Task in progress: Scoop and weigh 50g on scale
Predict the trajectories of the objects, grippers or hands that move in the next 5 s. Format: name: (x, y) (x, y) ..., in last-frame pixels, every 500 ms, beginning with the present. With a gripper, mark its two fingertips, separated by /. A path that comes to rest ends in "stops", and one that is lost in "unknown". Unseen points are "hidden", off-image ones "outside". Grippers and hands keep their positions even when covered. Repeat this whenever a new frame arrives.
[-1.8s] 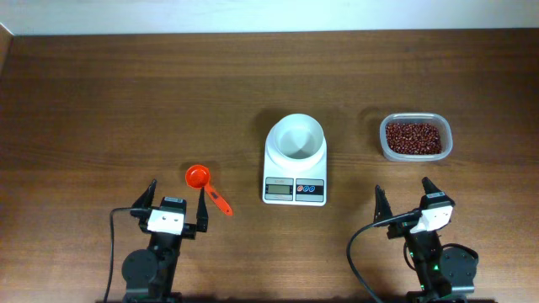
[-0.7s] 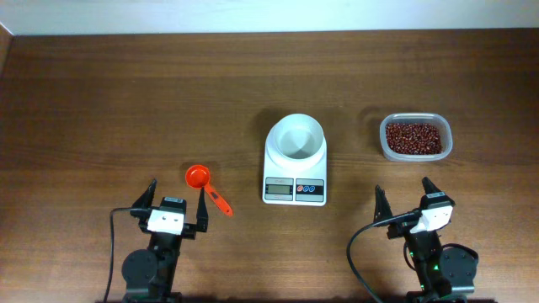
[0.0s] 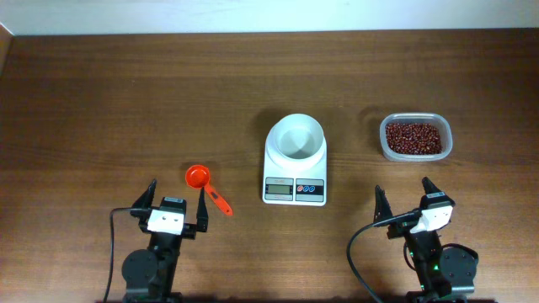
robot's left gripper: (155, 183)/(200, 190) (165, 183)/(208, 192) (164, 182)/(208, 192) (171, 177)/(213, 186) (183, 170)/(222, 179) (197, 168)/(233, 181) (200, 167)/(234, 176) (191, 165)/(227, 165) (189, 158)/(225, 154) (189, 162)/(225, 157) (166, 186)/(197, 168)

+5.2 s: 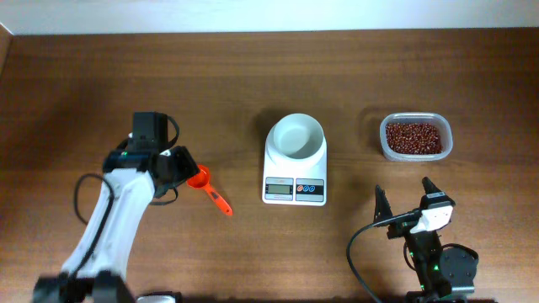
orange measuring scoop: (207, 188) (211, 178) (213, 172) (213, 168) (212, 160) (214, 167) (216, 178) (231, 192) (260, 202) (270, 206) (271, 205)
robot's left gripper: (167, 181)/(189, 167) (179, 179)/(190, 174) (185, 174)/(185, 174) (184, 168)/(184, 168) (181, 164)/(181, 164) (182, 167)/(182, 167) (178, 181)/(178, 181) (203, 202)/(203, 202) (229, 206)/(229, 206) (237, 204)/(237, 204) (238, 204)/(238, 204)
robot's right gripper: (378, 186)/(422, 179) (378, 186)/(422, 179) (378, 186)/(422, 179) (378, 186)/(422, 179) (378, 186)/(422, 179) (378, 186)/(422, 179) (370, 189)/(408, 180) (344, 218)/(355, 207) (334, 228)/(341, 224) (321, 203)/(335, 201) (286, 217)/(296, 213)

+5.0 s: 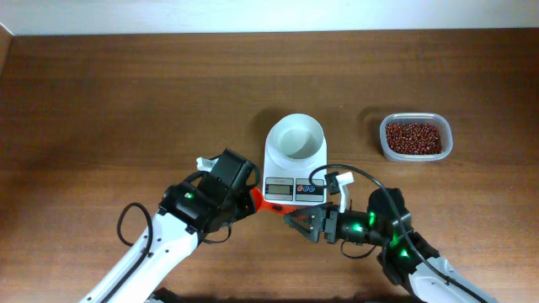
orange measuring scoop: (271, 205) (280, 210) (281, 210) (281, 209) (281, 209) (281, 209) (282, 215) (307, 189) (324, 186) (330, 186) (371, 161)
robot's left gripper: (238, 204)/(238, 204) (249, 209)/(249, 209) (249, 209)/(249, 209) (250, 208)/(250, 208) (250, 208)/(250, 208) (245, 210)/(256, 205) (237, 205)/(272, 193) (205, 198)/(249, 186) (216, 193)/(260, 202) (227, 180)/(257, 210) (215, 171)/(246, 201)
robot's right gripper: (286, 217)/(296, 213) (286, 211)/(293, 210) (286, 211)/(290, 211) (286, 211)/(289, 211) (287, 211)/(289, 211) (288, 212)/(288, 212) (289, 215)/(289, 215) (322, 195)/(322, 195) (348, 191)/(348, 191) (347, 193)/(347, 193) (380, 172)/(380, 172)

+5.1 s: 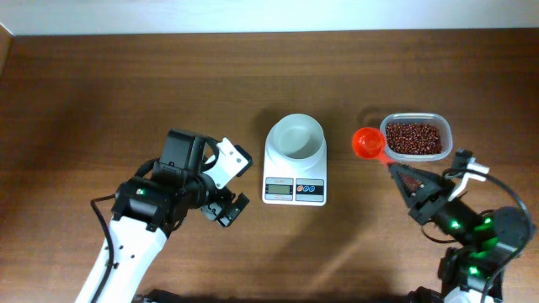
orange measuring scoop: (381, 155) (405, 159) (419, 180) (411, 181) (404, 181) (401, 180) (398, 181) (403, 176) (424, 155) (442, 137) (437, 140)
robot's right gripper: (393, 165)/(394, 165) (393, 195)/(393, 195) (426, 188)/(426, 188) (424, 189)/(424, 189) (405, 198)/(405, 198) (405, 195)/(406, 195) (409, 187)/(409, 187) (416, 185)/(416, 185) (431, 149)/(431, 149) (441, 138)/(441, 138) (428, 145)/(428, 145)

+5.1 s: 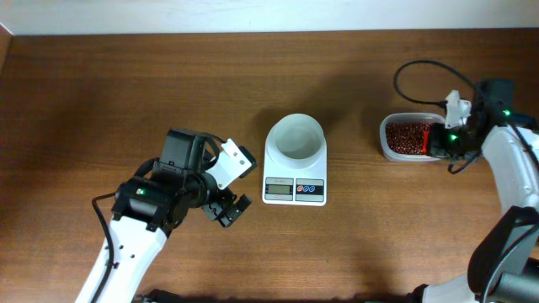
orange measuring scoop: (435, 141) (441, 142) (448, 141) (447, 141) (446, 141) (439, 138) (431, 136) (432, 137) stops
robot's left gripper: (221, 169)/(249, 201) (221, 169)/(249, 201) (221, 169)/(249, 201) (221, 169)/(249, 201) (221, 169)/(249, 201) (221, 169)/(249, 201) (216, 166)/(245, 199) (268, 195)/(268, 195) (273, 202)/(273, 202) (265, 210)/(265, 210) (282, 216)/(282, 216)
robot's right gripper: (428, 147)/(428, 147) (434, 148)/(434, 148) (450, 145)/(450, 145) (458, 148)/(458, 148) (451, 146)/(451, 147) (435, 141)/(435, 142) (436, 140)/(436, 140) (435, 142)/(435, 142) (441, 143)/(441, 143) stops

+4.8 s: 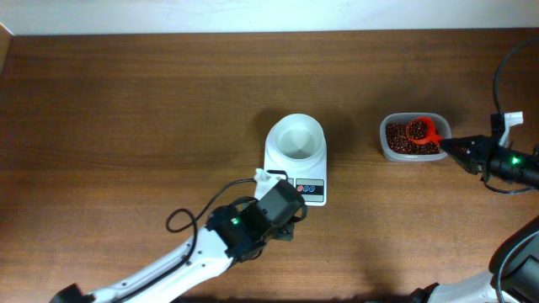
robot's left gripper: (277, 213)/(277, 213) (286, 200)/(286, 200) (299, 186)/(299, 186) (298, 187)/(298, 187) (299, 187)/(299, 187) (297, 188)/(297, 188) (298, 187)/(298, 187) (296, 188)/(296, 188) (298, 183)/(298, 183) (304, 194)/(304, 194) (306, 194)/(306, 194)

